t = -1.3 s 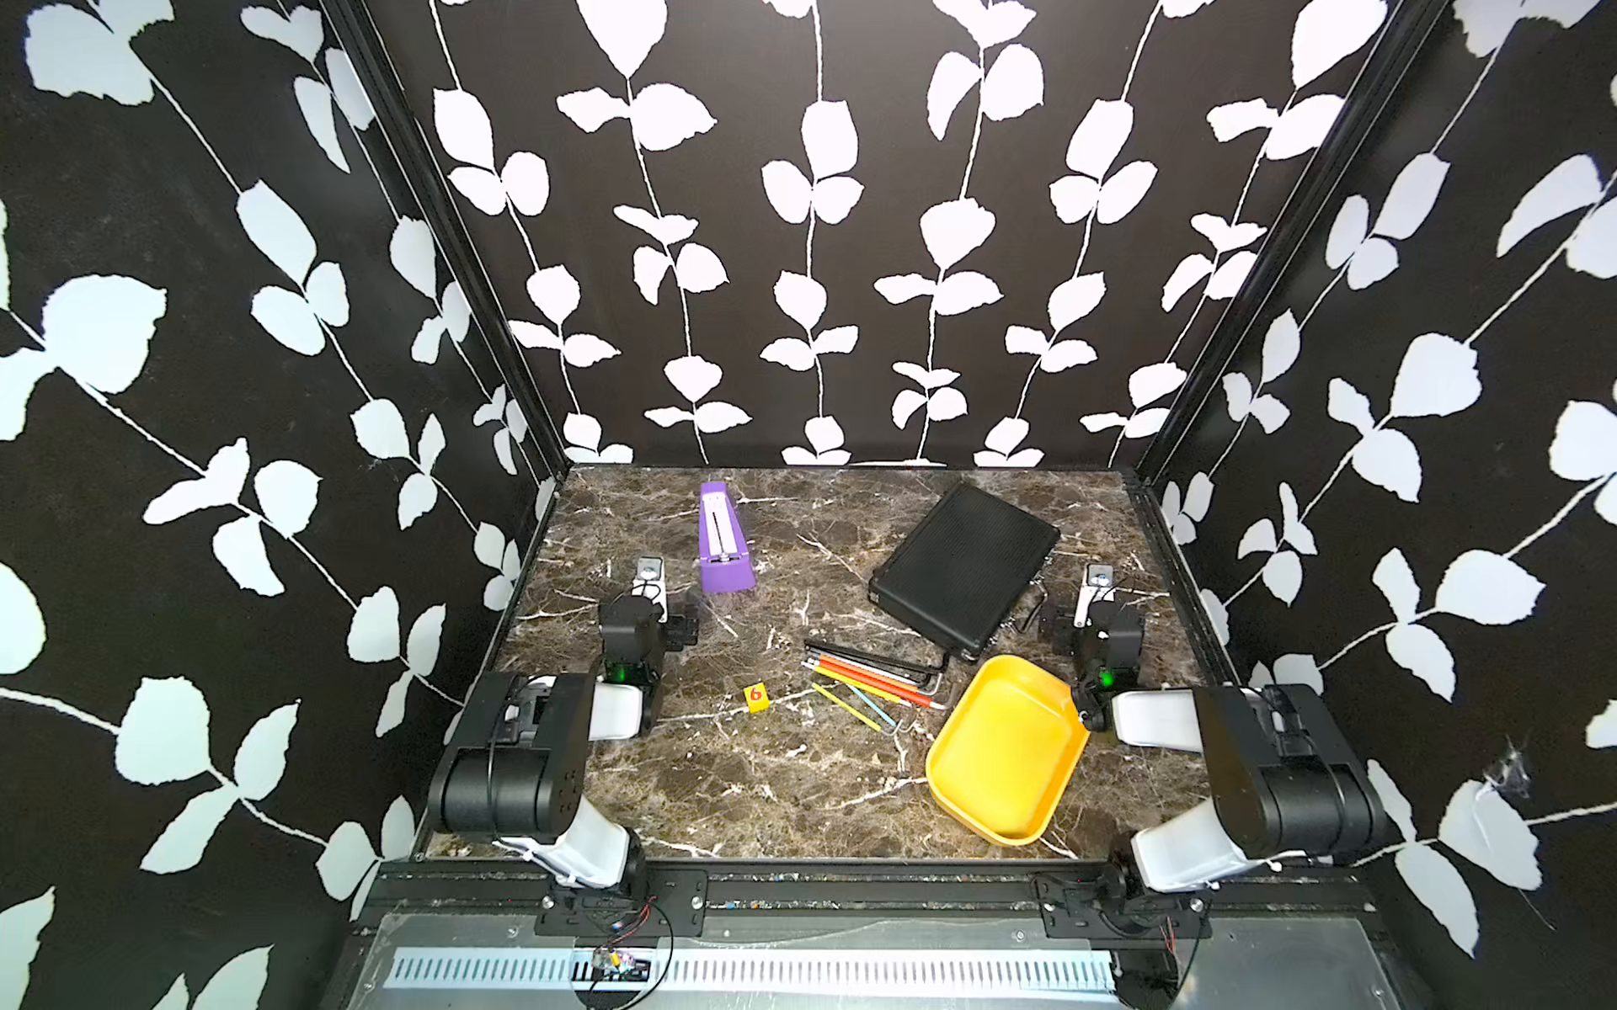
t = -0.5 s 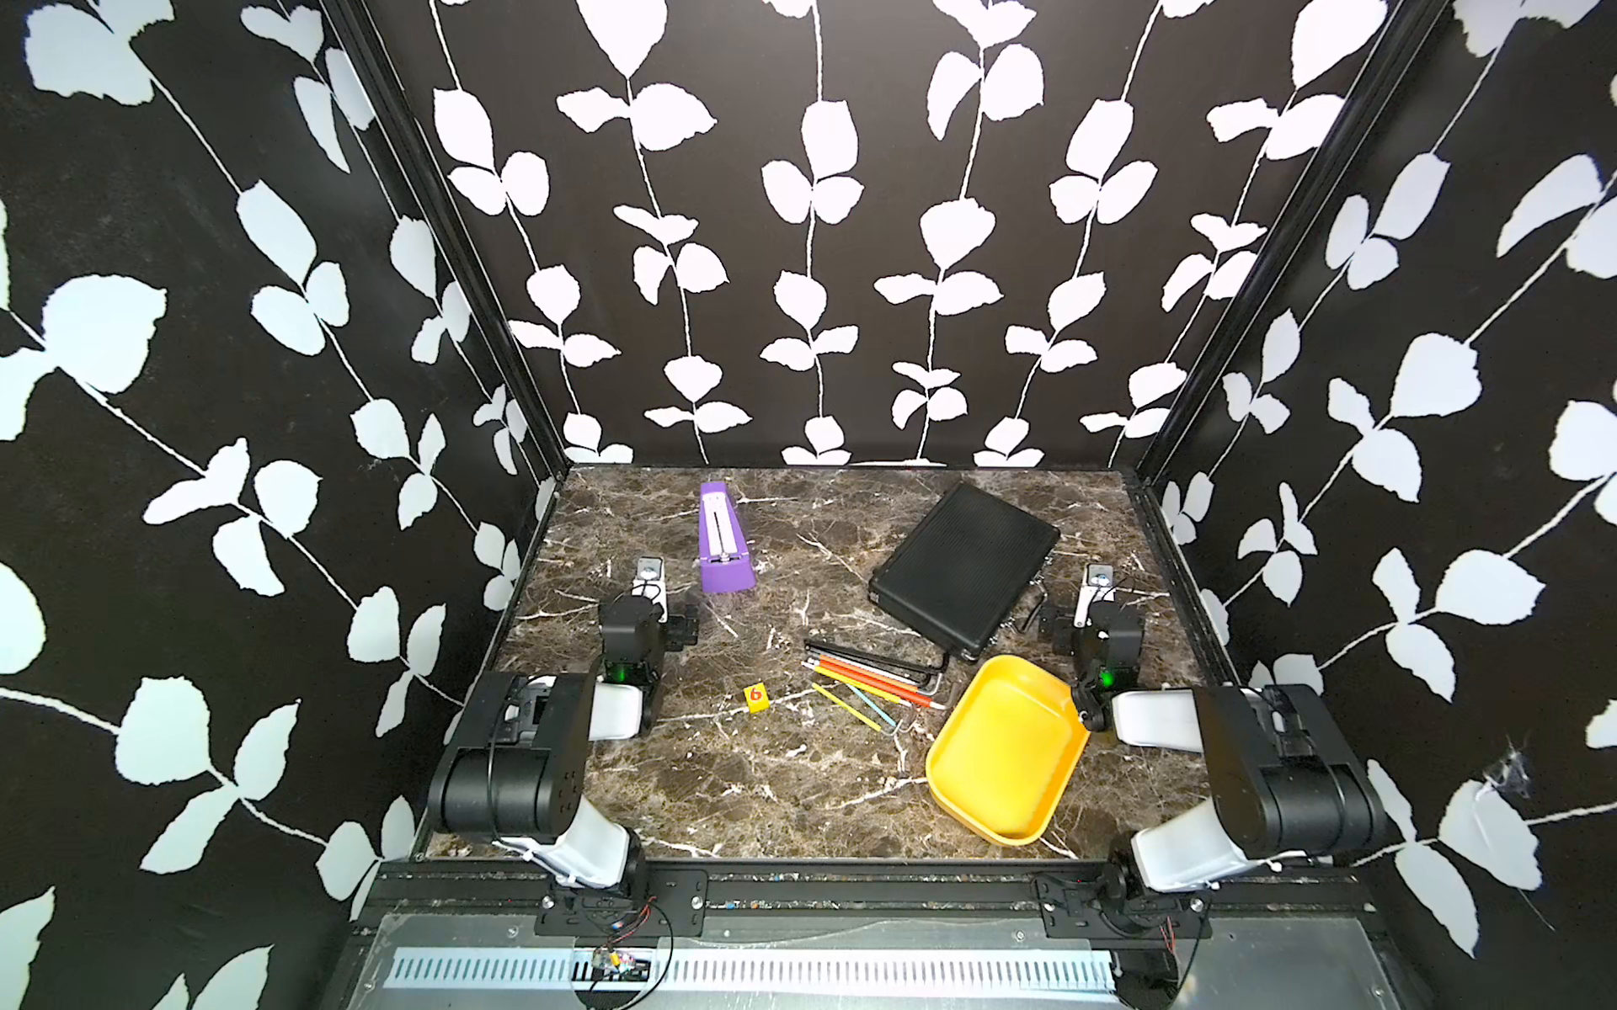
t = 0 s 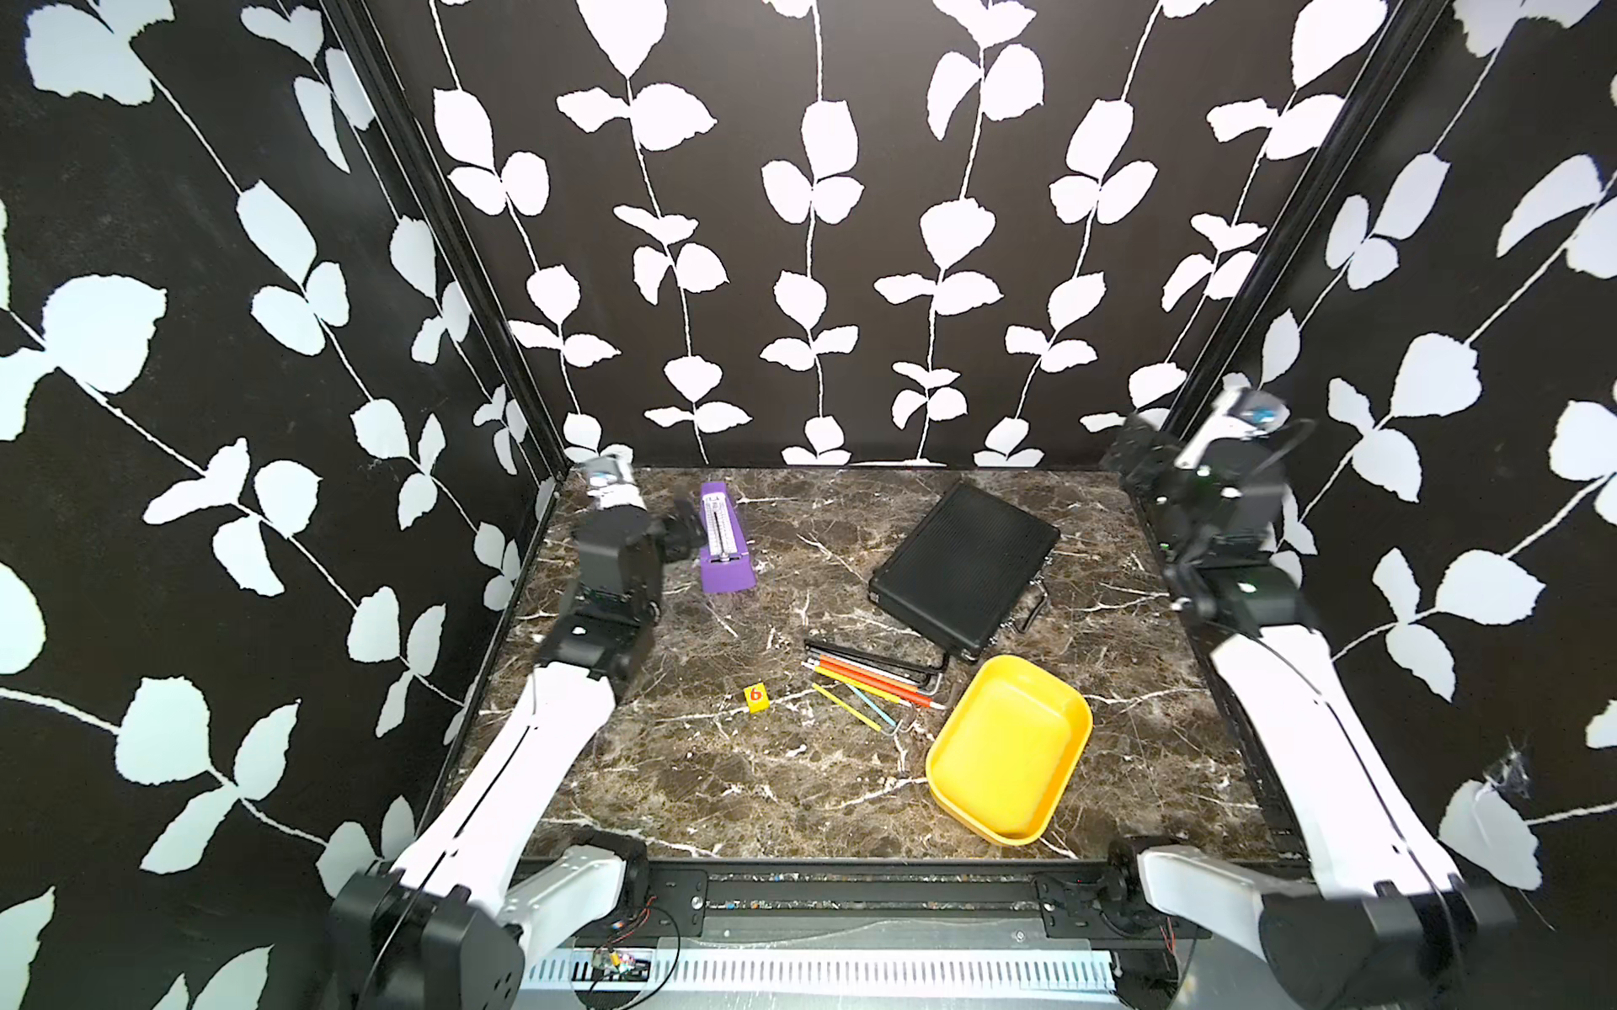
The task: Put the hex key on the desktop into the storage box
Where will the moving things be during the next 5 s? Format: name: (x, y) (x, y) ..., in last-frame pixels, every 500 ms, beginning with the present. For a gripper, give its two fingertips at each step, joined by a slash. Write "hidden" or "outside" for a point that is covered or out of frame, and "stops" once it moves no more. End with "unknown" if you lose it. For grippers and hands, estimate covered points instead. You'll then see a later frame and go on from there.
small lime-green hex key: (849, 707) (849, 707) (849, 707) (849, 707) (849, 707) (849, 707) (849, 710) (849, 708) (854, 697) (913, 689) (987, 711)
left gripper: (586, 457)/(624, 449) (584, 497)/(622, 492) (583, 538)/(621, 535) (581, 578)/(619, 578) (584, 593)/(621, 593) (586, 609)/(624, 609) stops
right gripper: (1230, 379)/(1276, 401) (1090, 474)/(1127, 482) (949, 569)/(978, 563) (808, 664)/(829, 644) (816, 678)/(833, 663) (824, 692)/(836, 682) (824, 689)/(831, 684) (824, 686)/(831, 681) (830, 669)/(837, 664) (898, 649)/(907, 646) (989, 668)/(998, 669)

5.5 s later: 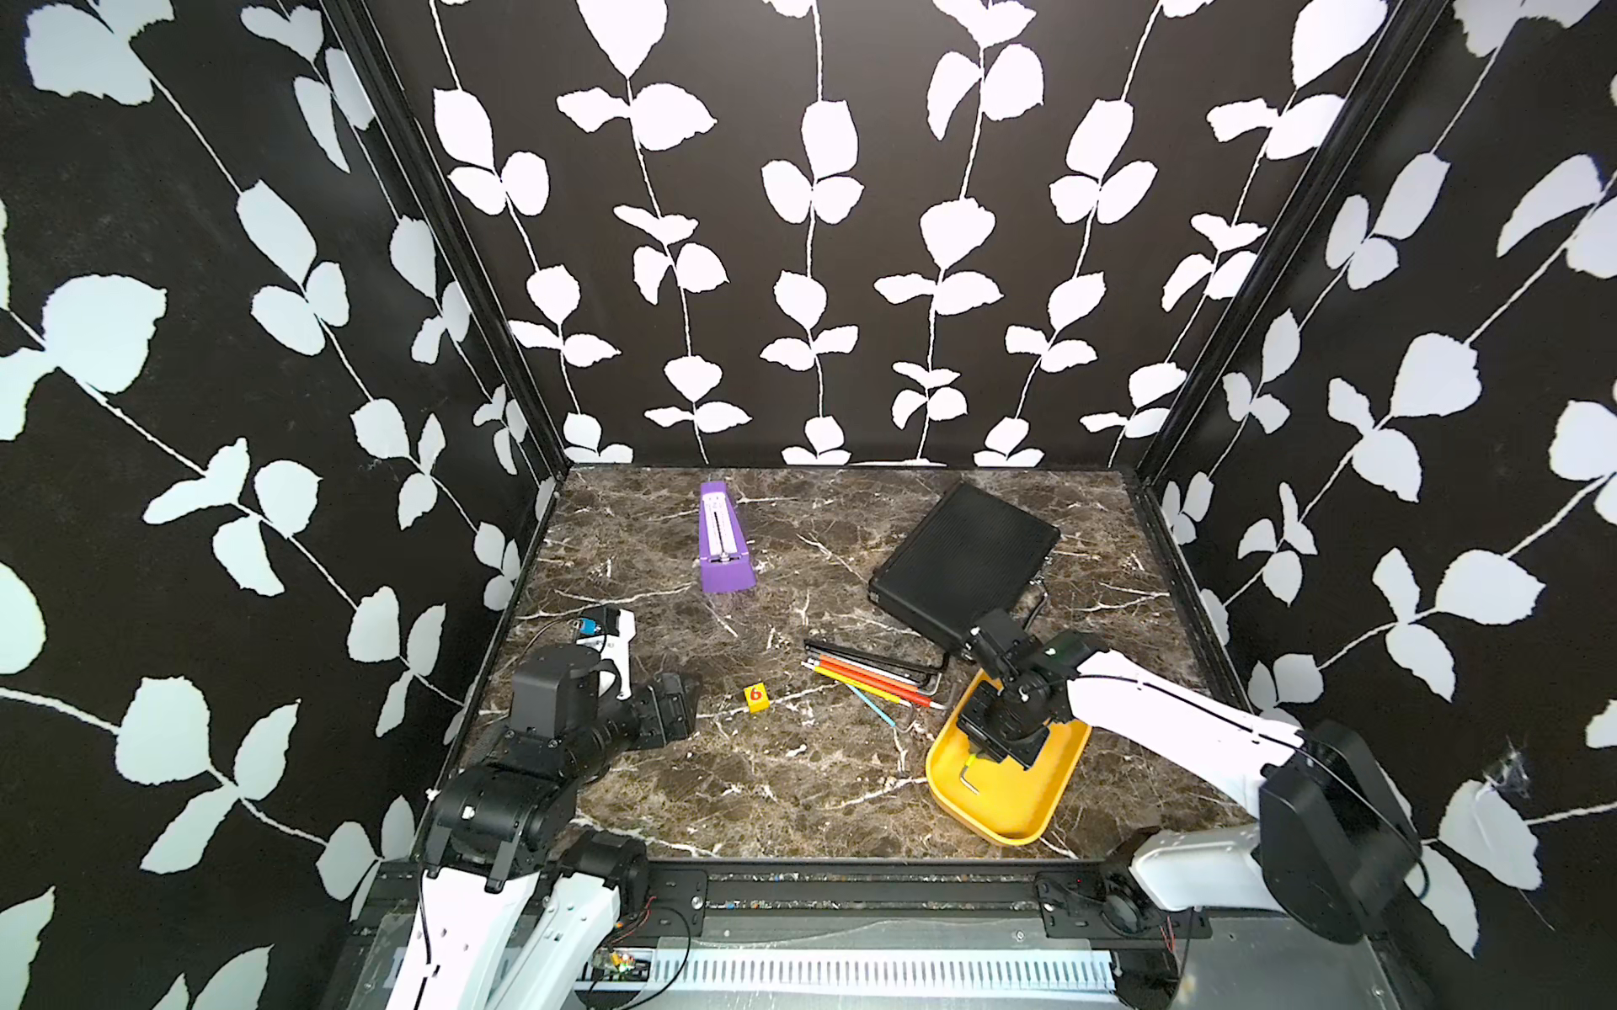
right gripper: (990, 704)/(998, 707) (982, 706)/(992, 710) (977, 695)/(990, 700) (949, 646)/(963, 646) (851, 660)/(864, 649) (834, 679)/(847, 668) (838, 684)/(847, 678) (839, 684)/(846, 679) (839, 682)/(846, 677) (831, 679)/(839, 674) (831, 659)/(839, 654)

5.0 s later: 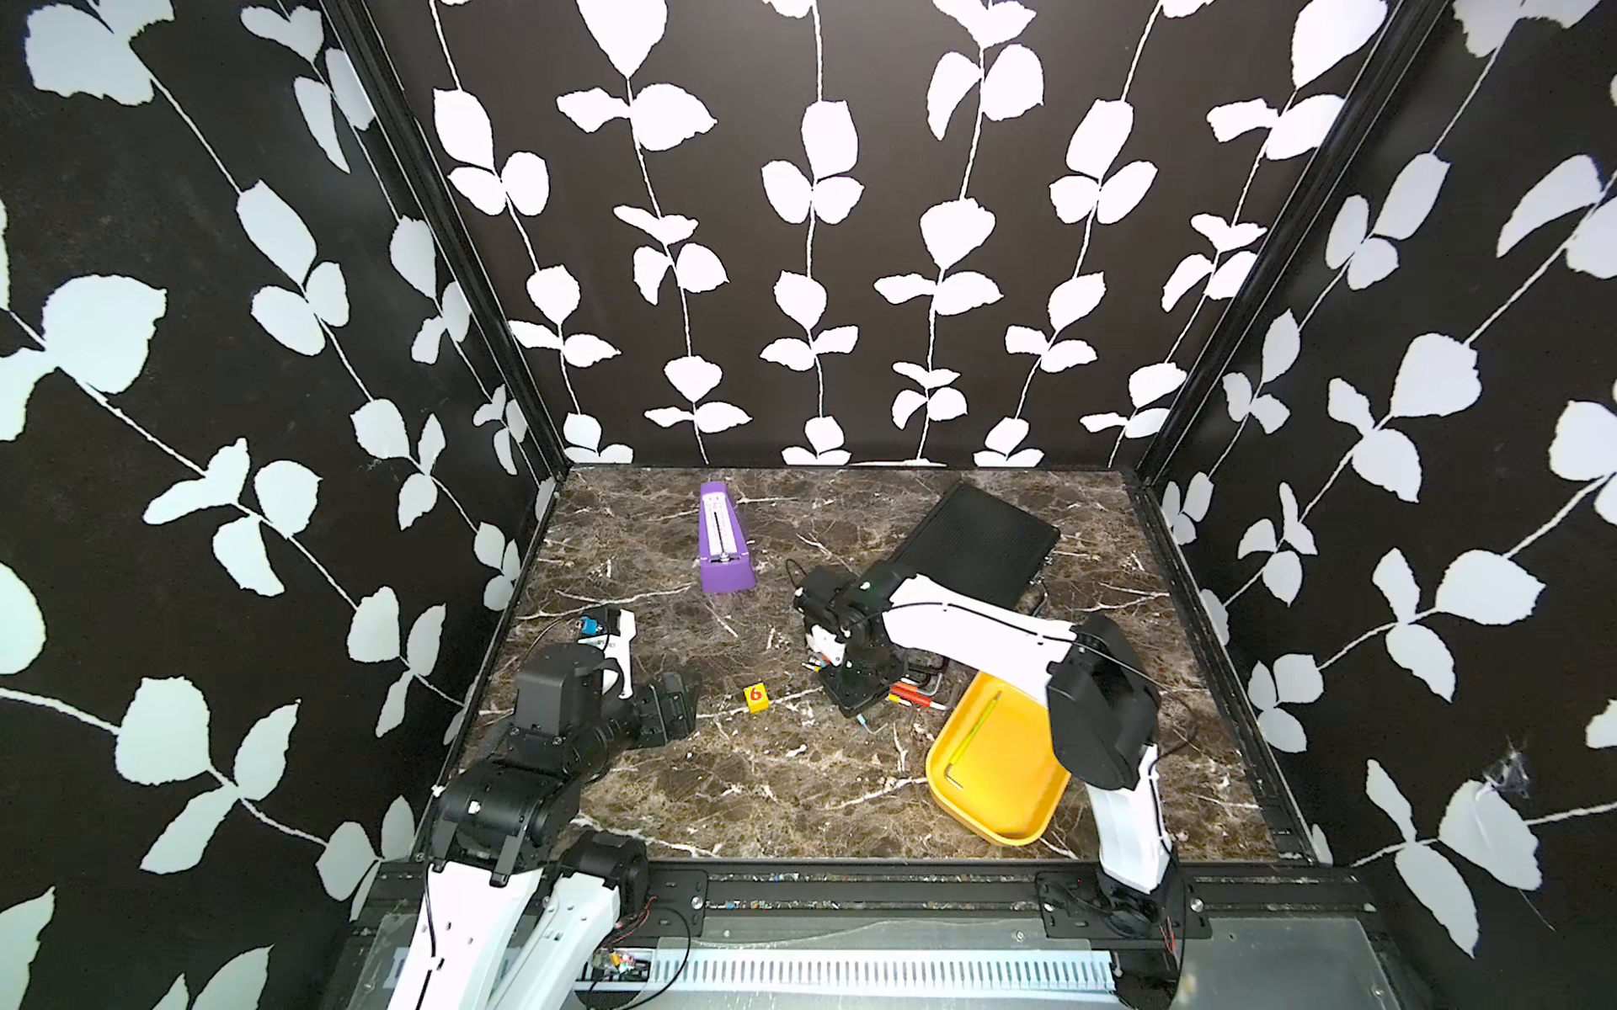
blue hex key: (846, 687) (932, 662) (954, 694) (975, 727) stops
right gripper: (831, 659)/(839, 654) (930, 629)/(937, 629) (958, 664)/(965, 665) (985, 699)/(993, 702) (978, 704)/(985, 707) (975, 704)/(990, 710) (956, 656)/(972, 657) (912, 621)/(927, 618) (847, 623)/(863, 614) (826, 641)/(841, 631) (826, 654)/(841, 644)

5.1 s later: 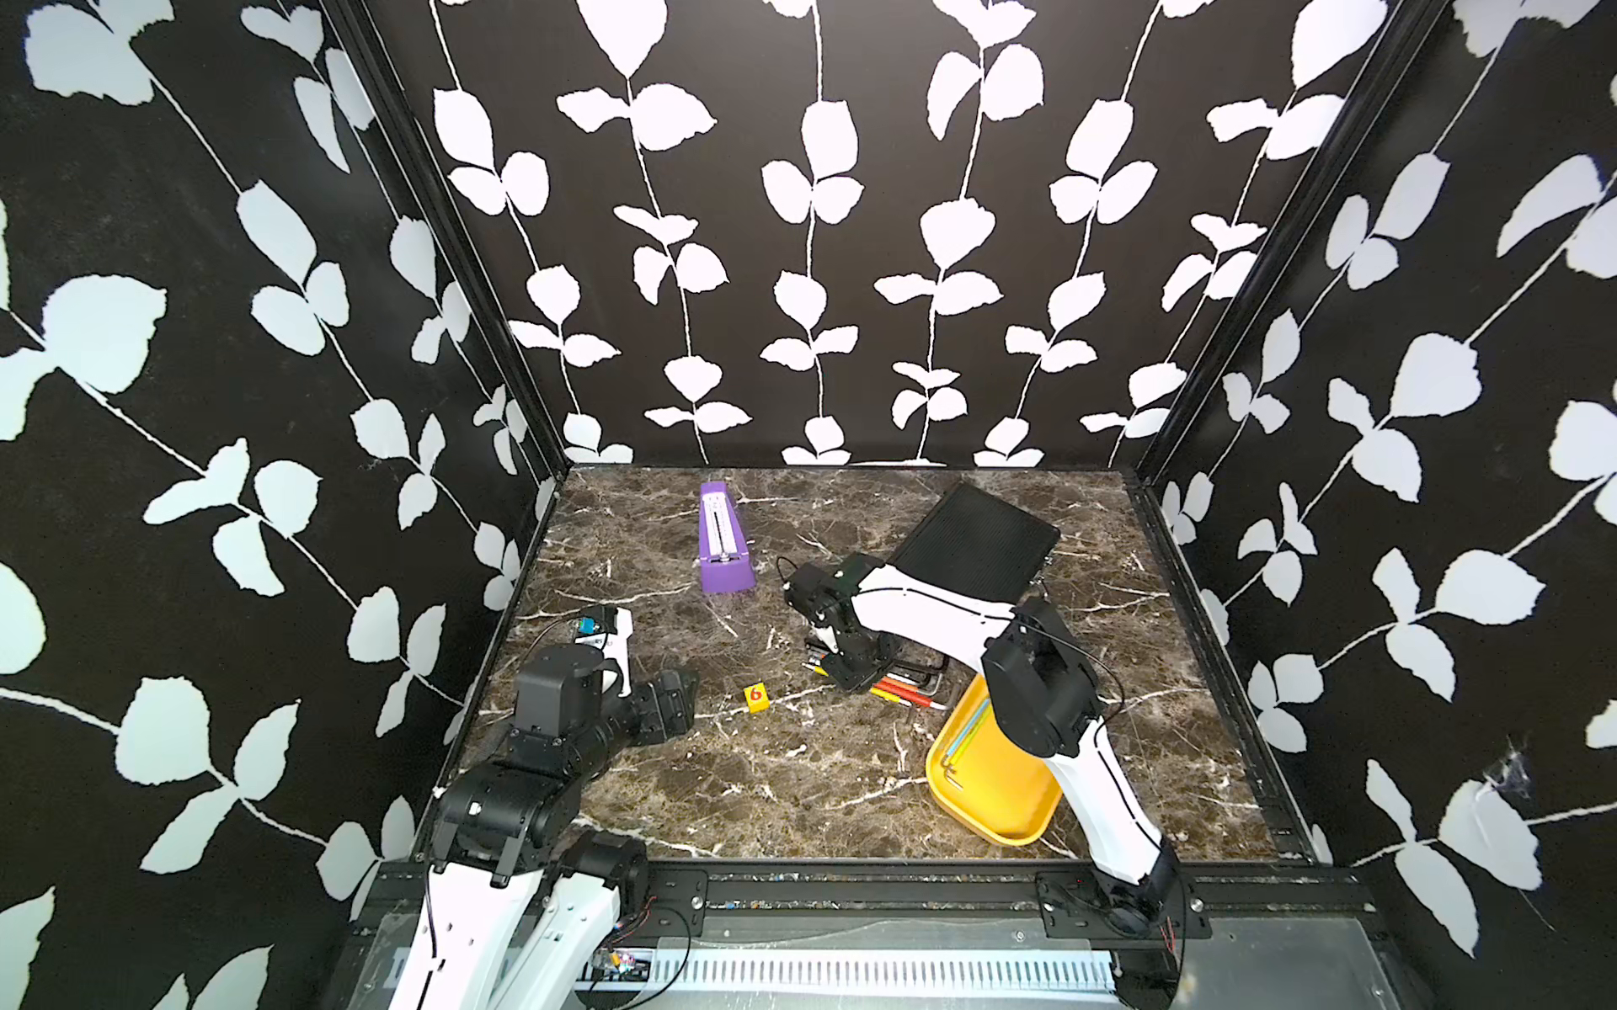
yellow hex key: (859, 684) (859, 684) (859, 684) (861, 686) (858, 686) (850, 684) (842, 682) (879, 651) (998, 727) stops
right gripper: (826, 656)/(841, 646) (824, 662)/(839, 651) (829, 677)/(839, 667) (833, 678)/(842, 670) (834, 676)/(842, 669) (829, 669)/(836, 663) (823, 662)/(831, 656) (867, 624)/(877, 621) (1001, 697)/(1008, 699) (967, 676)/(977, 676) (933, 655)/(946, 652)

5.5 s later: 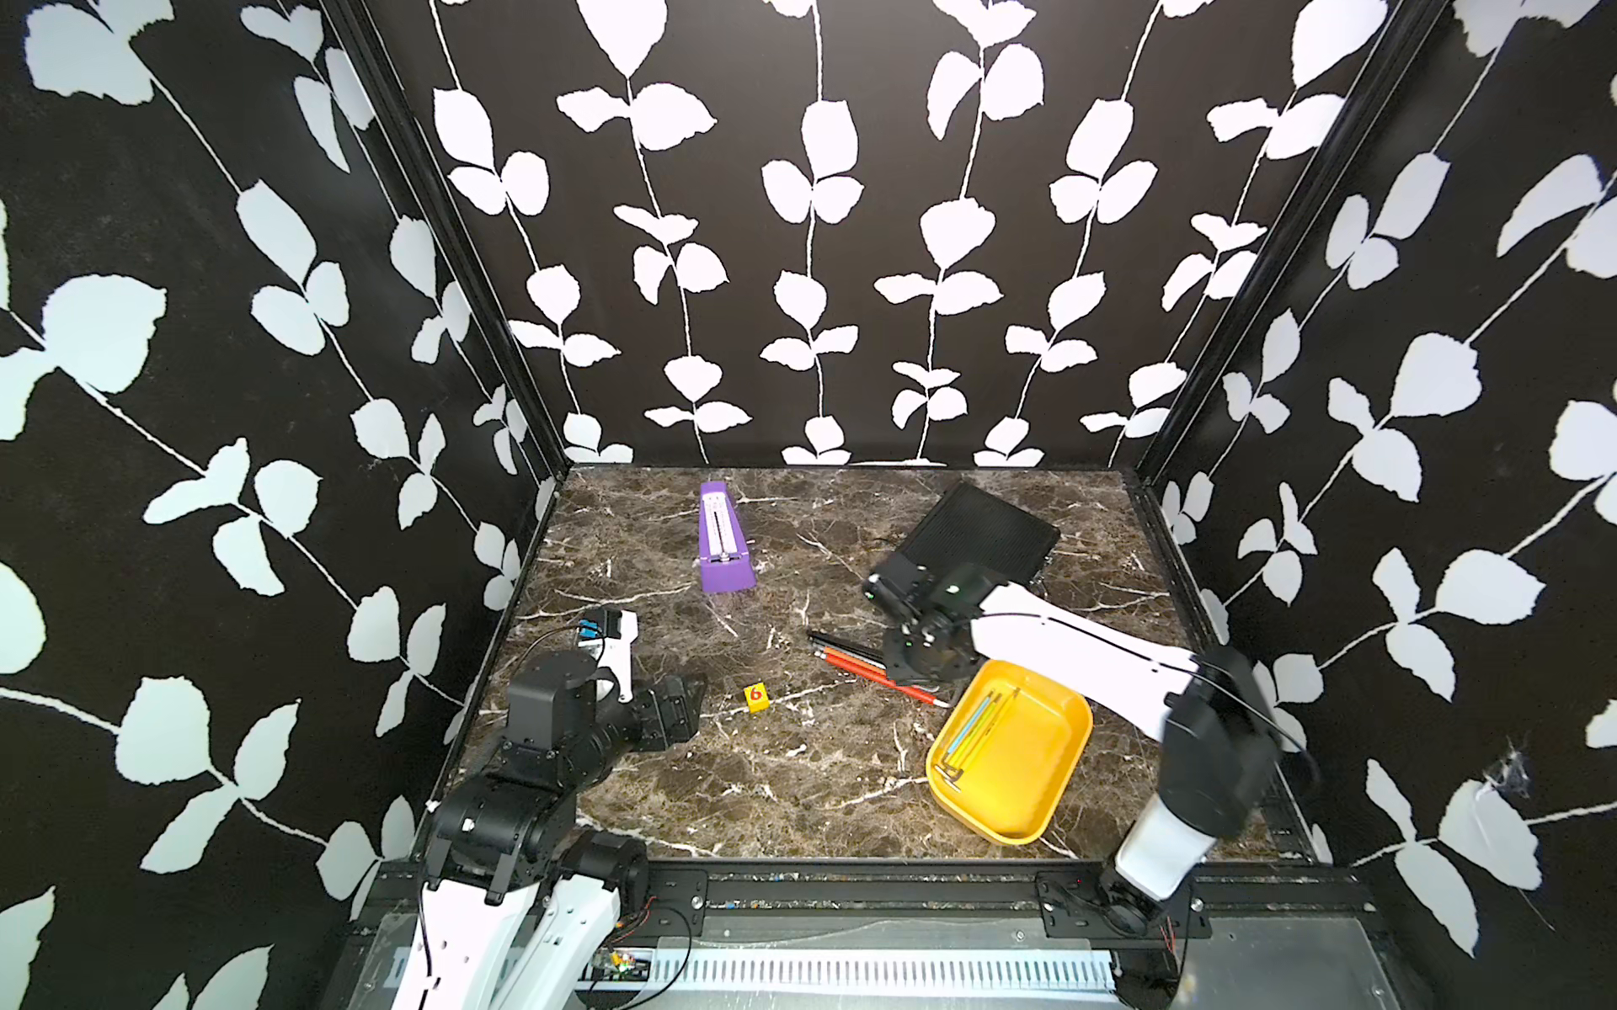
red hex key: (882, 679) (882, 679) (882, 679) (878, 686) (875, 689) (857, 688) (856, 647) (937, 664) (967, 700) (998, 737) (998, 737)
right gripper: (900, 634)/(915, 629) (846, 656)/(859, 646) (846, 669)/(857, 659) (846, 671)/(855, 663) (846, 672)/(854, 664) (833, 667)/(840, 660) (845, 626)/(854, 622) (936, 635)/(946, 636) (972, 678)/(981, 680) (1008, 720)/(1016, 725) (1008, 718)/(1018, 723)

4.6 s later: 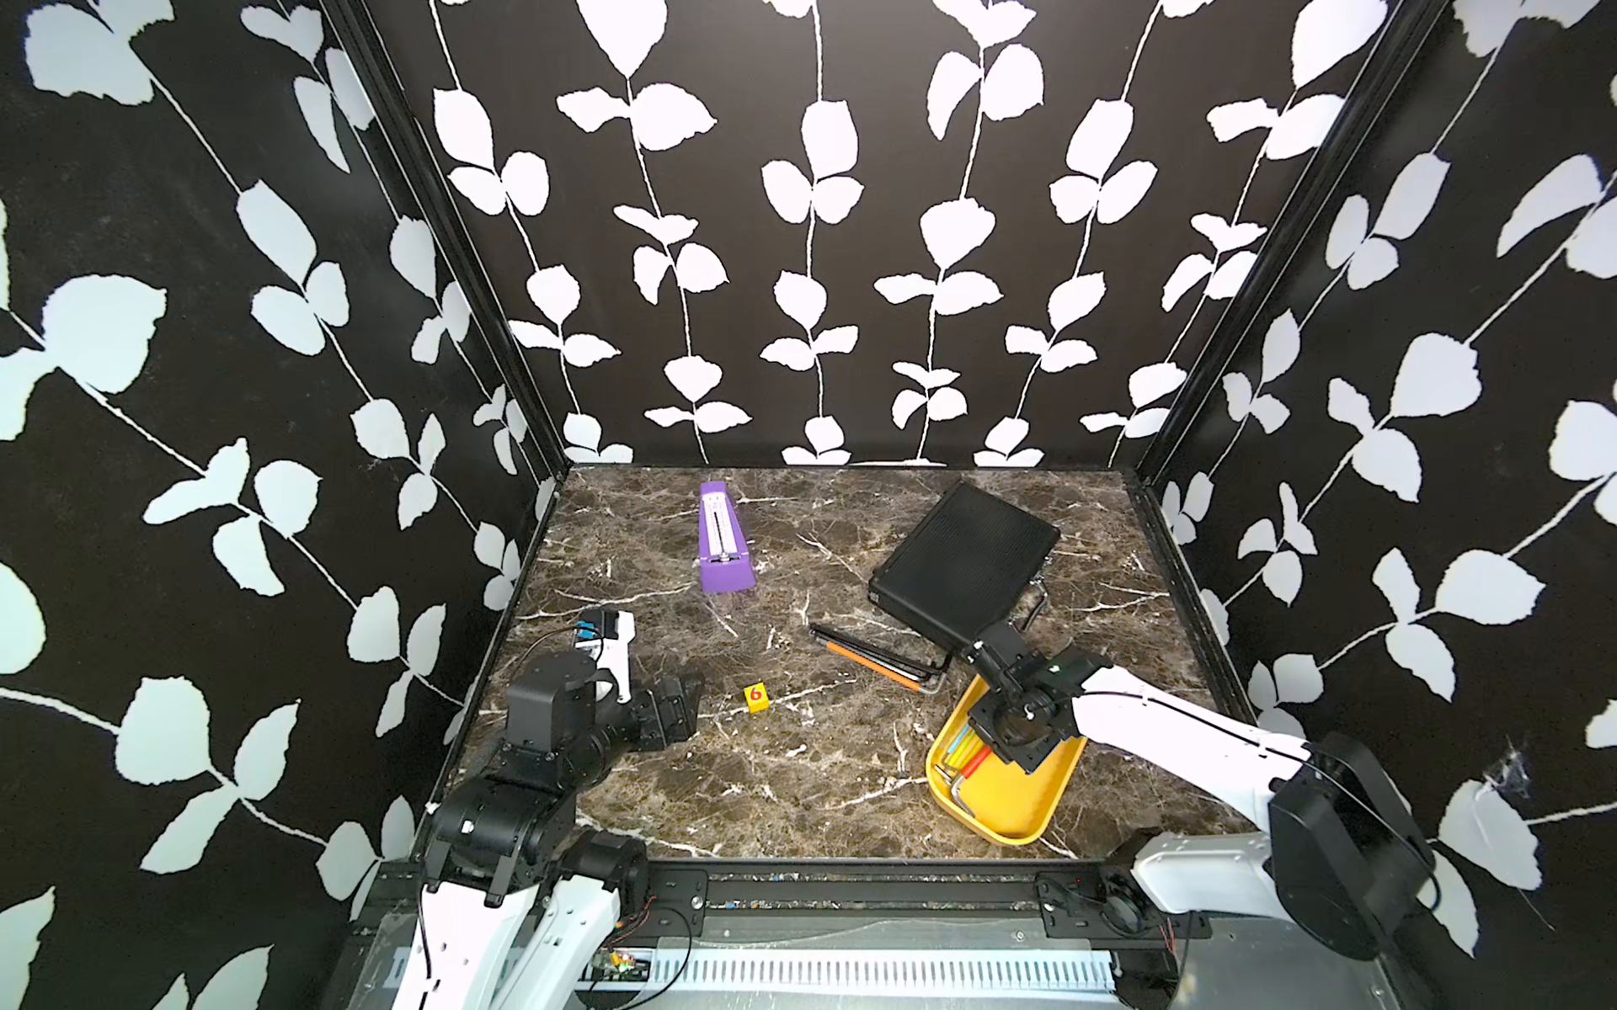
right gripper: (1008, 720)/(1016, 725) (1008, 717)/(1018, 722) (1016, 707)/(1023, 715) (1014, 718)/(1025, 729) (1008, 677)/(1022, 686) (937, 609)/(953, 609) (863, 632)/(878, 624) (846, 645)/(860, 635) (843, 650)/(855, 641) (841, 656)/(850, 648) (836, 659)/(844, 651)

